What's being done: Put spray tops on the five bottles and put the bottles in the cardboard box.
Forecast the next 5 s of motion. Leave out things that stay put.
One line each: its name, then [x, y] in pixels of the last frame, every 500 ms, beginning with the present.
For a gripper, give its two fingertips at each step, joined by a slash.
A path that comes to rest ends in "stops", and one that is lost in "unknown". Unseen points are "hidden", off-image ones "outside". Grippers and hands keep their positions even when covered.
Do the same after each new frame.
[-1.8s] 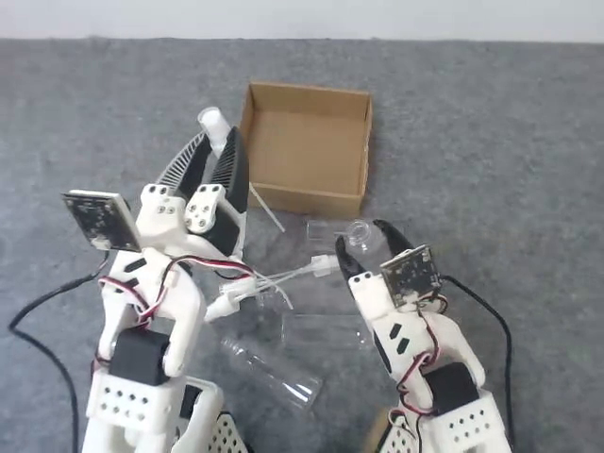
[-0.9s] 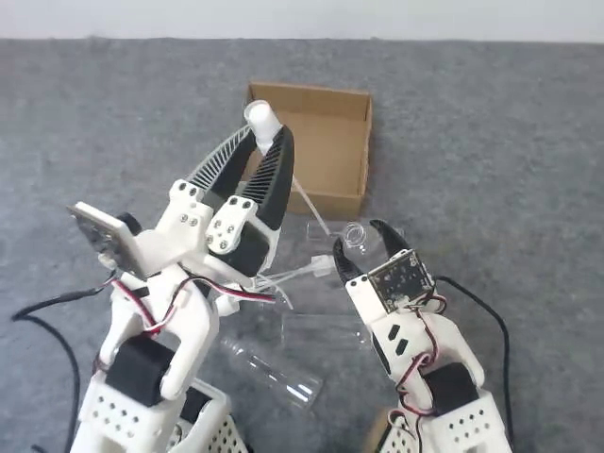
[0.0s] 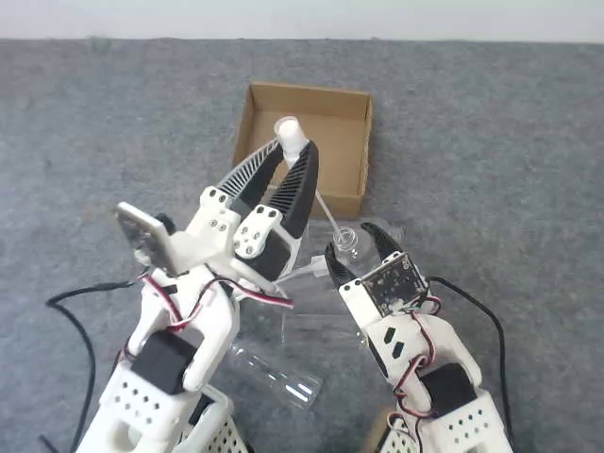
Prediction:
white spray top: [308, 170] [320, 191] [338, 211] [349, 232] [355, 243] [352, 241] [348, 240] [353, 244] [355, 245] [359, 243] [362, 242]
clear plastic bottle: [358, 258] [358, 258] [358, 258] [361, 257] [363, 256] [363, 256] [362, 256] [362, 256] [363, 256] [365, 255] [370, 254]
left gripper: [279, 139]/[311, 141] [297, 159]/[327, 162] [317, 180]/[345, 186] [330, 201]/[358, 212] [337, 211]/[368, 226] [334, 208]/[363, 222] [328, 206]/[356, 218] [323, 207]/[364, 225] [305, 193]/[351, 209] [299, 189]/[345, 204] [299, 190]/[344, 204]
right gripper: [330, 243]/[361, 224] [330, 243]/[361, 224] [330, 243]/[361, 224] [334, 241]/[365, 223] [337, 240]/[367, 222] [337, 240]/[367, 222] [337, 240]/[366, 222] [337, 240]/[367, 222] [337, 240]/[367, 222] [338, 239]/[369, 222] [341, 238]/[373, 221]

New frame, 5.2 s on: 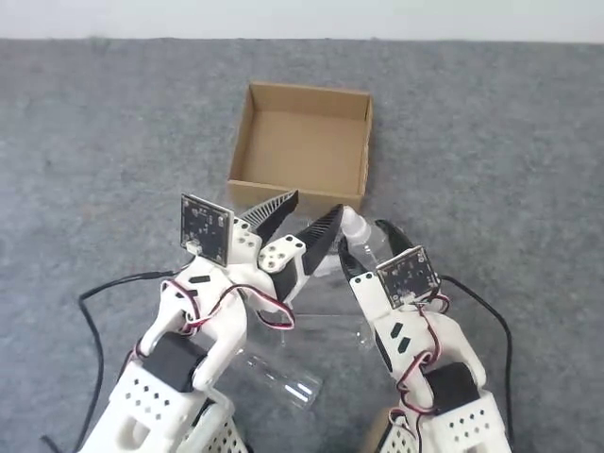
white spray top: [363, 242] [364, 242] [365, 246] [363, 244] [374, 242] [376, 240] [382, 229] [384, 191] [349, 132] [308, 106] [286, 84]
clear plastic bottle: [372, 253] [372, 253] [372, 253] [371, 255] [380, 253] [382, 251] [387, 239] [389, 202] [356, 144] [314, 119] [291, 99]
left gripper: [298, 190]/[343, 204] [299, 190]/[338, 201] [322, 202]/[361, 219] [254, 167]/[296, 173] [169, 180]/[208, 174] [159, 204]/[170, 202] [160, 201]/[166, 200] [158, 201]/[164, 200] [148, 202]/[154, 201] [140, 203]/[146, 203] [139, 204]/[144, 203]
right gripper: [343, 237]/[376, 221] [343, 237]/[376, 221] [343, 237]/[376, 221] [343, 238]/[375, 223] [353, 234]/[385, 220] [353, 232]/[386, 219] [355, 218]/[390, 204] [354, 176]/[394, 161] [323, 125]/[362, 111] [285, 103]/[321, 88] [266, 82]/[299, 71]

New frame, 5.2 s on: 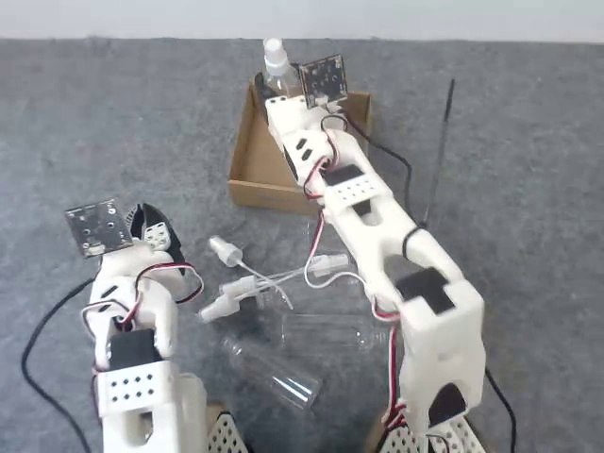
right gripper: [260, 73]/[292, 64] [255, 76]/[286, 68] [251, 79]/[282, 70] [249, 76]/[280, 67] [249, 76]/[282, 67] [254, 84]/[288, 75] [259, 93]/[293, 82] [263, 100]/[298, 90] [265, 105]/[299, 94] [268, 109]/[301, 98] [269, 111]/[300, 98]

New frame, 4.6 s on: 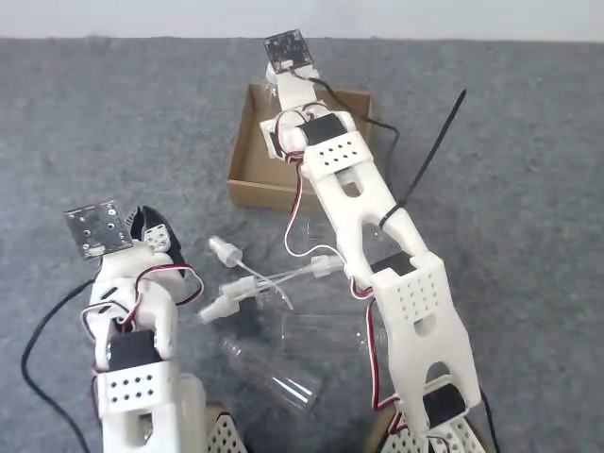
right gripper: [268, 110]/[301, 99] [269, 112]/[300, 98] [270, 115]/[299, 100] [268, 116]/[296, 101] [268, 117]/[297, 102] [275, 122]/[304, 107] [286, 131]/[314, 115] [310, 141]/[339, 130] [334, 162]/[365, 157] [348, 187]/[374, 184] [363, 192]/[379, 192]

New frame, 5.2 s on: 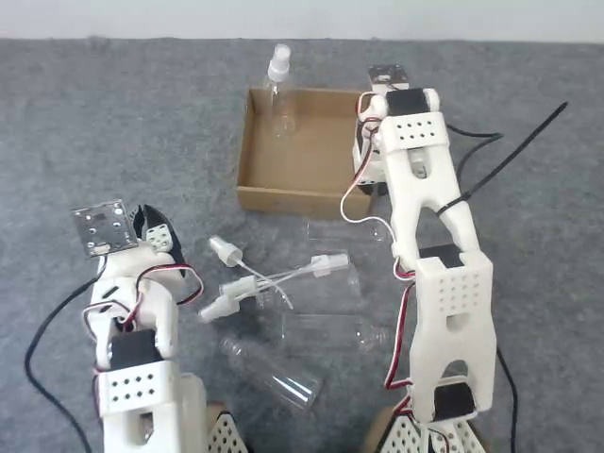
clear plastic bottle: [354, 233] [354, 233] [354, 233] [354, 233] [354, 233] [354, 233] [355, 233] [357, 235] [365, 240] [380, 242] [387, 245]
right gripper: [367, 193]/[382, 193] [380, 193]/[398, 193] [385, 181]/[410, 179] [360, 194]/[390, 195] [340, 206]/[373, 210] [337, 218]/[367, 227] [340, 226]/[368, 239] [350, 227]/[377, 243] [362, 226]/[388, 248] [380, 228]/[405, 253] [390, 233]/[416, 254]

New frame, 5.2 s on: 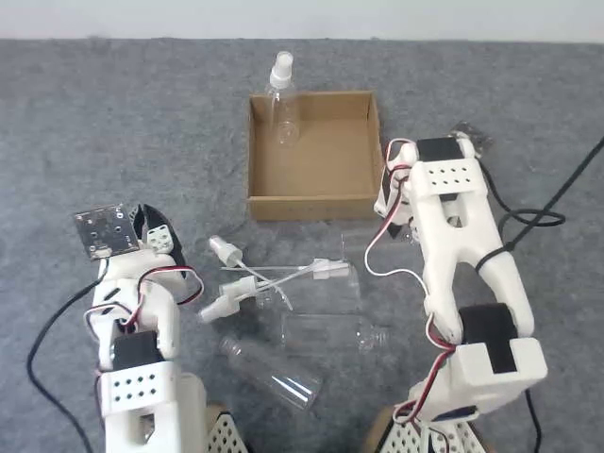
clear plastic bottle: [388, 245] [388, 245] [387, 247] [387, 251] [424, 248] [448, 249] [448, 255] [441, 256] [436, 255] stops
white spray top: [246, 267] [246, 267] [246, 267] [248, 265] [256, 257] stops
right gripper: [393, 237]/[419, 254] [399, 224]/[426, 248] [396, 231]/[423, 260] [400, 235]/[426, 263] [436, 233]/[457, 260] [442, 238]/[472, 248] [430, 246]/[463, 237] [421, 250]/[453, 235] [415, 251]/[446, 236] [415, 247]/[448, 239] [413, 247]/[447, 242]

